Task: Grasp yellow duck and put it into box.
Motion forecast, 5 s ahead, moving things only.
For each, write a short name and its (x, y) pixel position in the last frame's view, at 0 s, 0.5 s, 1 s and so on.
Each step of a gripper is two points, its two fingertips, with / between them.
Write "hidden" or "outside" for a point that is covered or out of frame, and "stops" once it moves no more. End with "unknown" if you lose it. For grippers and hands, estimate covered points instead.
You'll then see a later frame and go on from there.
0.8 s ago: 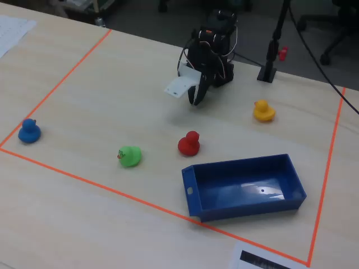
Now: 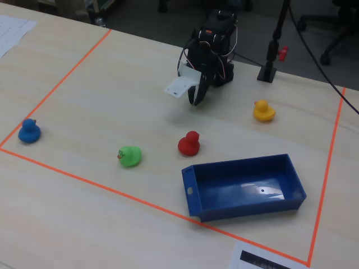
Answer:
gripper: (193, 105)/(193, 105) (193, 105)/(193, 105) (193, 105)/(193, 105) (193, 105)/(193, 105) (193, 105)/(198, 108) (191, 100)/(204, 107) (205, 68)/(237, 76) (245, 76)/(281, 78) (240, 96)/(273, 100) (246, 101)/(279, 104) (245, 107)/(271, 110)

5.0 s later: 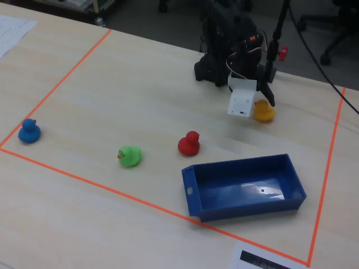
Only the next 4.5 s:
yellow rubber duck: (264, 112) (255, 112) (255, 129) (256, 147) (256, 165) (255, 180) stops
gripper: (245, 107)/(271, 110) (249, 111)/(253, 111) (224, 100)/(227, 101) (250, 135)/(253, 136) (250, 167)/(253, 168) (224, 141)/(242, 149) (189, 74)/(189, 74) (195, 103)/(195, 103) stops

